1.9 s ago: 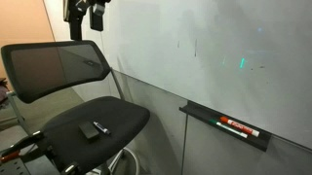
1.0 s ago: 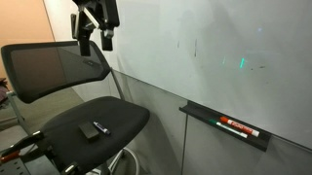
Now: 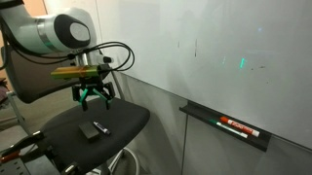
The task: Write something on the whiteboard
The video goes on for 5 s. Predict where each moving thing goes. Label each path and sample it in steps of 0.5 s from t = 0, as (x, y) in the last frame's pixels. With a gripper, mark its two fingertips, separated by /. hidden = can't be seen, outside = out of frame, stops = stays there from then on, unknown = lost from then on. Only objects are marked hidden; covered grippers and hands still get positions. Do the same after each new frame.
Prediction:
purple marker: (102, 128) (102, 128) (102, 128) (103, 127) (104, 127) (107, 125) (112, 121) (131, 100) (147, 73) (162, 45) (175, 30)
gripper: (108, 109)/(87, 110) (117, 115)/(97, 120) (119, 124)/(100, 130) (119, 125)/(102, 132) (116, 126)/(102, 132) (111, 129)/(107, 131) (115, 127)/(111, 129) (132, 108)/(128, 109) (155, 80)/(149, 82) (164, 47)/(159, 50) (181, 31)/(176, 36)

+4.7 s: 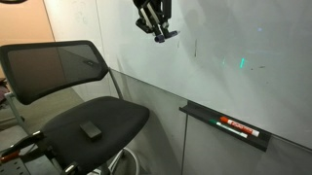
purple marker: (167, 36) (179, 27) (190, 20) (193, 20) (195, 20) (197, 20) (199, 19) (204, 10) (209, 18) (212, 26) (215, 24)
gripper: (168, 38)/(163, 41) (186, 28)/(181, 33) (193, 21)/(188, 26) (196, 22)/(191, 26) (198, 20)/(193, 25) (200, 23)/(196, 28) (203, 20)/(198, 25) (209, 9)/(204, 15) (213, 21)/(208, 27) (217, 29)/(211, 34) (221, 26)/(216, 31)

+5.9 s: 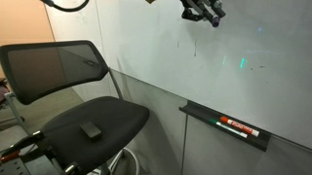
purple marker: (217, 15) (202, 19) (186, 23) (175, 28) (187, 35) (201, 38) (216, 40) (227, 38) (188, 35) (143, 27) (124, 19)
gripper: (224, 16)/(218, 22) (191, 43)/(186, 48) (173, 36)/(170, 41) (181, 29)/(177, 33) (191, 36)/(188, 41) (202, 42)/(198, 46) (219, 42)/(215, 47) (241, 37)/(236, 42) (189, 37)/(185, 41) (146, 27)/(143, 31) (127, 20)/(123, 23)

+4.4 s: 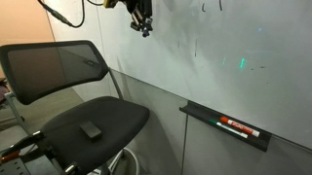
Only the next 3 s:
purple marker: (147, 28) (127, 20) (117, 24) (110, 50) (97, 77) (90, 94) (85, 104)
gripper: (151, 30)/(148, 34) (130, 20)/(127, 23) (120, 27)/(117, 29) (115, 53)/(111, 54) (101, 79)/(97, 79) (91, 99)/(87, 99) (91, 106)/(84, 105)

